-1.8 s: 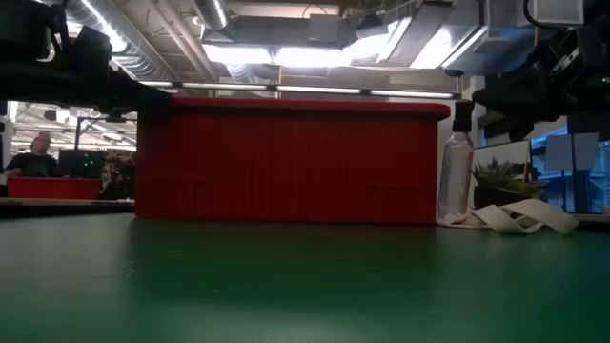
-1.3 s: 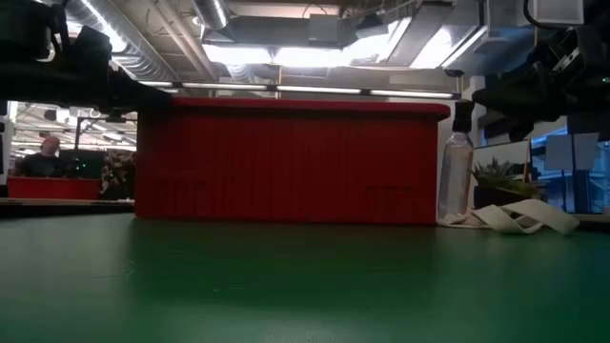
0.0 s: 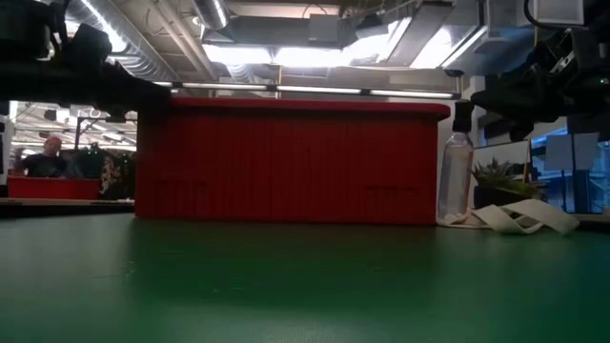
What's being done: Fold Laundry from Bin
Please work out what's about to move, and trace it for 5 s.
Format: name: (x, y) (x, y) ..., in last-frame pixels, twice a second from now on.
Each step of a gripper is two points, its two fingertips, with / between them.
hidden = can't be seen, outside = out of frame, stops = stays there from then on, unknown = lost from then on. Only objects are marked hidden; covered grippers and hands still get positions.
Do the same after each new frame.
dark gray shorts: hidden hidden hidden hidden hidden hidden hidden hidden (305, 145) (305, 135) (305, 119)
left gripper: (172, 91)/(170, 96) (161, 33)/(165, 51) (206, 44)/(203, 58) (250, 54)/(242, 65) (276, 91)/(263, 96) (272, 130)/(259, 131) (275, 140)/(266, 140) (285, 136)/(281, 136) (306, 93)/(303, 95) (317, 58)/(314, 61) (317, 31)/(314, 34)
right gripper: (471, 96)/(473, 100) (470, 96)/(472, 100) (469, 97)/(471, 101) (468, 98)/(470, 102) (468, 98)/(470, 102) (468, 98)/(470, 102) (468, 98)/(470, 102) (467, 96)/(469, 99) (472, 65)/(472, 74) (479, 41)/(477, 53) (481, 35)/(480, 46)

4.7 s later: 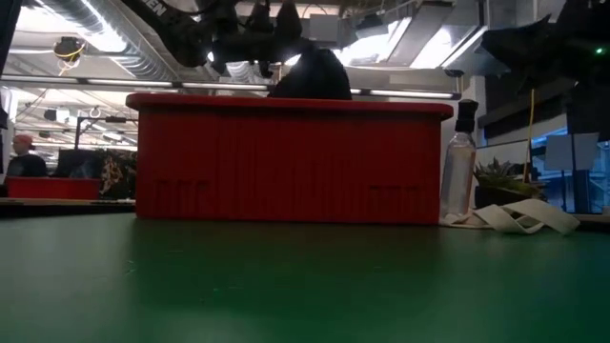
dark gray shorts: (305, 129) (305, 112) (297, 99) (289, 90) (289, 90) (289, 90) (289, 90) (288, 86) (291, 59) (274, 36) (285, 35)
left gripper: (317, 46)/(315, 49) (316, 21)/(314, 24) (304, 0)/(301, 1) (295, 0)/(292, 0) (295, 0)/(292, 0) (295, 0)/(293, 0) (296, 0)/(294, 0) (295, 0)/(293, 0) outside outside outside
right gripper: (481, 35)/(480, 46) (481, 34)/(480, 46) (481, 31)/(478, 49) (441, 16)/(446, 34) (368, 54)/(382, 70) (316, 80)/(339, 90) (314, 80)/(334, 94) (317, 75)/(322, 79) (329, 0)/(333, 0) outside outside

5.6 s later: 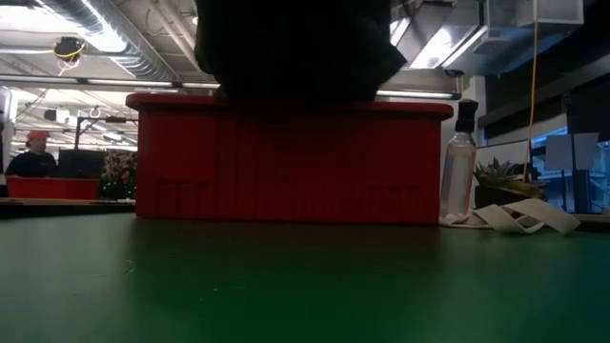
dark gray shorts: (297, 33) (317, 62) (372, 107) (472, 107) (460, 116) (475, 135) (467, 148) stops
left gripper: outside outside outside outside outside outside (314, 62)/(304, 71) (299, 168)/(291, 167) (297, 191)/(289, 189) (296, 195)/(287, 193) (294, 206)/(283, 203)
right gripper: outside outside outside outside outside outside outside (481, 5)/(488, 8) (491, 9)/(498, 11) stops

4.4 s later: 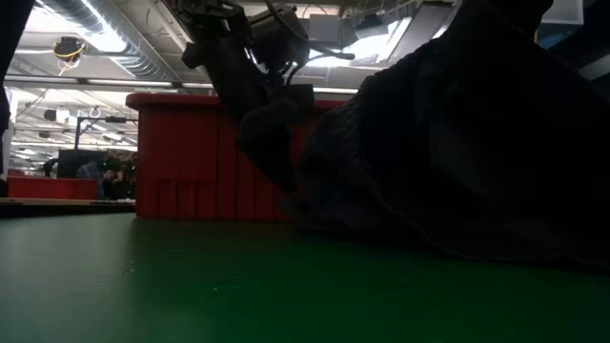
dark gray shorts: (469, 148) (469, 148) (469, 148) (442, 158) (404, 173) (386, 183) (386, 185) (386, 185) (386, 185) (384, 188) (383, 192)
left gripper: (296, 192)/(288, 191) (295, 204)/(282, 201) (290, 213)/(285, 212) (224, 179)/(220, 178) (143, 161)/(138, 160) (108, 158)/(103, 157) (117, 158)/(111, 157) (125, 158)/(120, 157) (119, 156)/(113, 155) stops
right gripper: (494, 10)/(500, 12) (494, 10)/(500, 12) (498, 11)/(504, 14) (547, 50)/(554, 53) (583, 96)/(593, 99) (599, 95)/(608, 99) outside outside outside (367, 129)/(405, 171) (335, 111)/(374, 143)

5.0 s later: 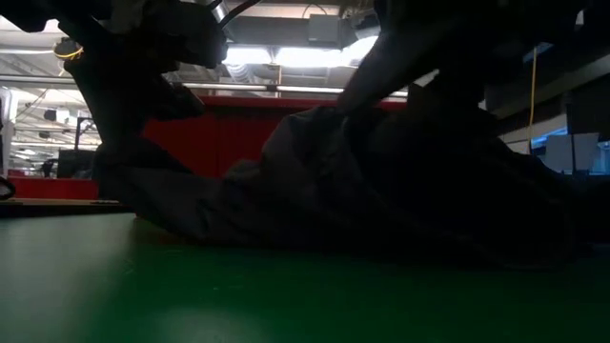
dark gray shorts: (383, 192) (381, 194) (381, 194) (379, 189) (367, 185) (355, 180) (343, 176) (329, 168) (329, 191) (329, 206) (329, 208)
left gripper: (116, 157)/(111, 156) (118, 157)/(112, 156) (121, 159)/(115, 158) (118, 130)/(112, 129) (93, 122)/(87, 121) (69, 114)/(62, 113) (44, 107)/(36, 105) (0, 90)/(0, 89) (11, 100)/(0, 97) (70, 115)/(49, 113) (154, 130)/(132, 129)
right gripper: (335, 111)/(374, 143) (324, 152)/(374, 171) (317, 168)/(357, 177) (338, 143)/(351, 152) outside outside outside outside outside outside outside

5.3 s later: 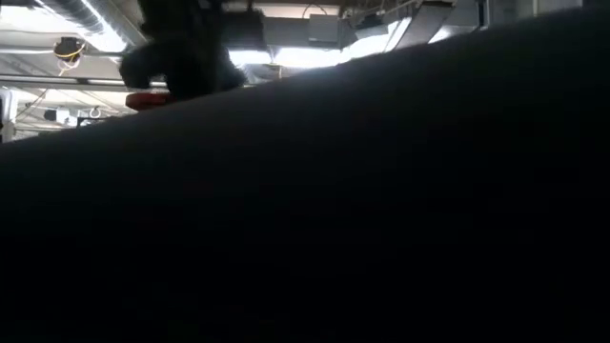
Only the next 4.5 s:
dark gray shorts: (329, 210) (329, 210) (329, 211) (340, 225) (357, 241) (360, 244) stops
left gripper: (205, 138)/(181, 138) (239, 157)/(219, 157) (267, 171)/(252, 171) (284, 183)/(273, 183) (285, 187)/(274, 186) (275, 178)/(265, 177) (263, 167)/(254, 167) (252, 157)/(243, 156) (238, 181)/(229, 180) (241, 201)/(231, 199)
right gripper: outside outside outside outside outside outside outside (581, 119)/(596, 124) (589, 131)/(603, 135) (595, 145)/(608, 150)

